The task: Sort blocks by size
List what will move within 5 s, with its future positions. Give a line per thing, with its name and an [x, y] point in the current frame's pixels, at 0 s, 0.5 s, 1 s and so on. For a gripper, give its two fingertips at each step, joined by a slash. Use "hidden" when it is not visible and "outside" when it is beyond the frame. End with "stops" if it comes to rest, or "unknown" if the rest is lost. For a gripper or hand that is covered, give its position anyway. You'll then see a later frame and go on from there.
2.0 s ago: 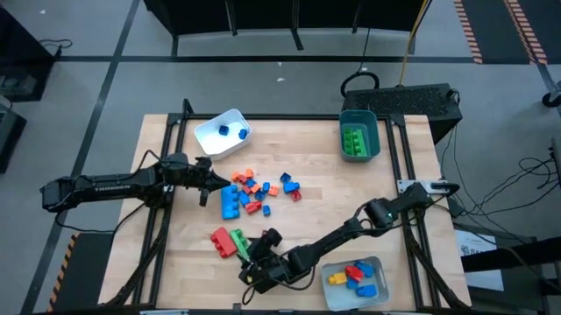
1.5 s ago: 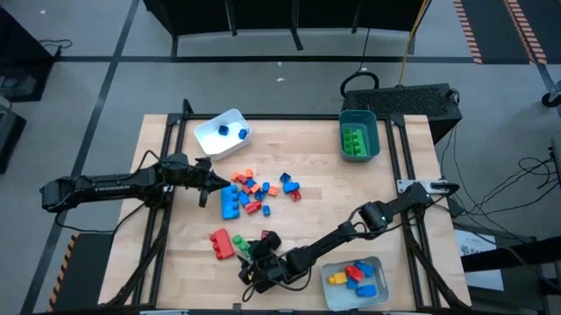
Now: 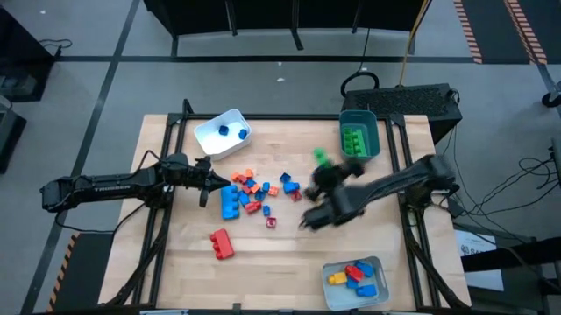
large green block: [323, 161] [369, 141] [363, 132] [359, 138] hidden [358, 139] stops
large red block: [222, 243] [222, 243] [222, 243] [222, 243] [222, 243] [222, 243] [222, 243] [222, 243] [238, 232] [243, 239] [244, 239]
robot's right gripper: [323, 165]/[329, 161] [364, 144]/[370, 144] [360, 133]/[366, 134] [355, 129]/[370, 131] [305, 144]/[312, 138] [253, 216]/[260, 204] [217, 236]/[226, 223] [219, 239]/[229, 227] [240, 230]/[250, 221] [237, 239]/[246, 228] [232, 253]/[239, 242]

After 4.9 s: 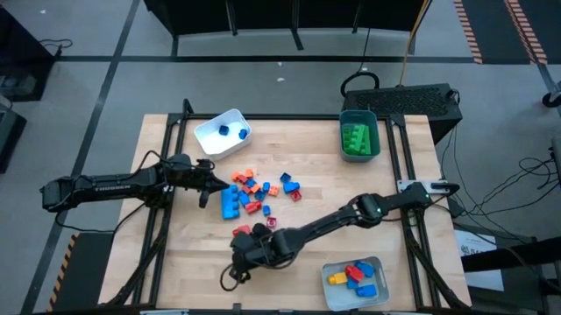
large red block: [244, 239] hidden hidden [245, 243] [244, 244] [241, 247] [246, 244] [261, 234] [271, 231] stops
robot's right gripper: [233, 257]/[240, 245] [240, 257]/[247, 246] [245, 251]/[253, 241] [242, 241]/[250, 231] [240, 240]/[248, 232] [242, 239]/[242, 239] [242, 242]/[242, 242] [260, 223]/[260, 223] [280, 214]/[280, 214] [268, 240]/[269, 236] [269, 245]/[274, 228]

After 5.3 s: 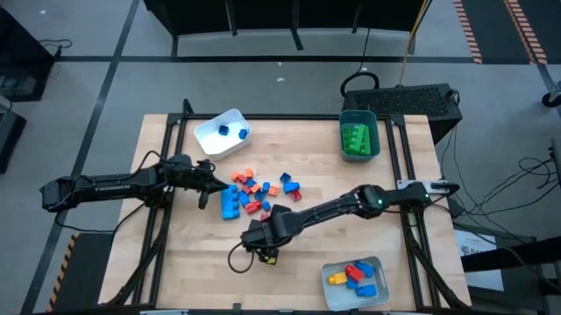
large red block: [271, 227] [272, 228] [273, 229] [274, 229] hidden hidden hidden [363, 135] [363, 136] [364, 139] hidden
robot's right gripper: [269, 247]/[275, 228] [272, 238]/[275, 220] [265, 235]/[269, 217] [269, 235]/[271, 222] [267, 234]/[269, 220] [289, 199]/[292, 185] [341, 140]/[352, 131] [352, 127]/[364, 124] [356, 133]/[372, 130] [337, 130]/[352, 126] [290, 162]/[298, 147]

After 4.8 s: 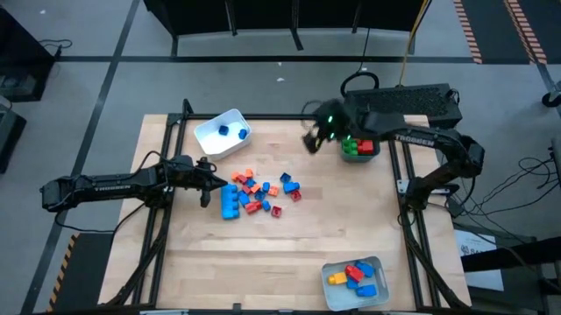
small red block: [295, 195] [295, 195] [342, 214] [365, 223] [365, 223] [365, 223] [362, 222] [361, 221] hidden hidden hidden
medium blue block: [291, 186] [291, 186] [299, 186] hidden [309, 187] [358, 246] [372, 228] [381, 217] hidden hidden hidden
robot's right gripper: [301, 138]/[313, 128] [280, 184]/[285, 168] [287, 191]/[290, 175] [296, 194]/[300, 178] [301, 194]/[304, 183] [302, 190]/[302, 189] [322, 187]/[322, 187] [364, 207]/[364, 207] [374, 222]/[381, 217] [377, 219]/[393, 212] [374, 222]/[385, 218]

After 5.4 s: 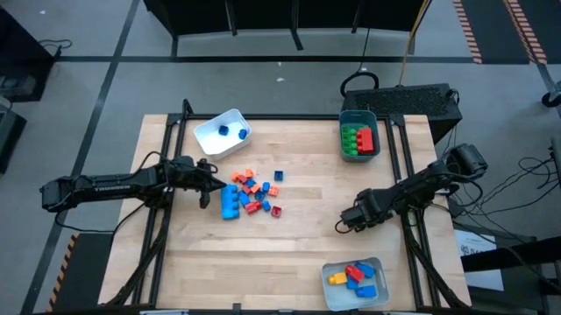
medium blue block: hidden hidden [345, 277] [341, 291] [339, 299] stops
robot's right gripper: [374, 220]/[379, 218] [340, 233]/[345, 229] [343, 288]/[347, 284] [336, 286]/[346, 277] [348, 229]/[357, 220] [353, 217]/[360, 208] [347, 220]/[355, 214] [345, 223]/[354, 216] [348, 227]/[356, 219] [336, 217]/[340, 213] [287, 162]/[292, 158]

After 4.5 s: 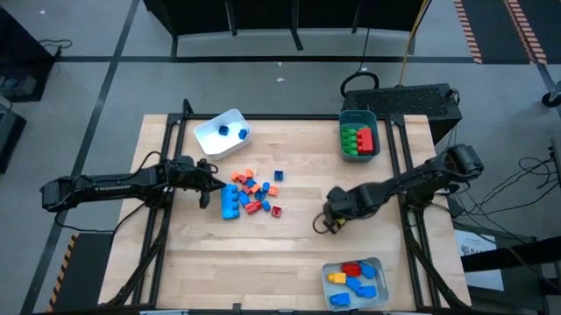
small red block: hidden hidden [238, 132] hidden [230, 142] stops
large blue block: [230, 202] [230, 202] [230, 202] [230, 202] [230, 202] [233, 208] [238, 216] [245, 224] hidden hidden hidden
robot's left gripper: [225, 185]/[226, 186] [225, 185]/[226, 186] [225, 185]/[225, 186] [225, 186]/[225, 186] [220, 177]/[220, 177] [220, 185]/[220, 185] [230, 198]/[230, 198] [240, 207]/[240, 207] [242, 210]/[242, 210] stops
robot's right gripper: [336, 217]/[340, 213] [287, 162]/[292, 158] [236, 136]/[240, 132] [229, 130]/[237, 122] [228, 128]/[237, 118] [236, 144]/[243, 133] [252, 190]/[256, 176] [256, 219]/[263, 206] [253, 234]/[260, 223] [249, 237]/[256, 226] [254, 237]/[259, 228]

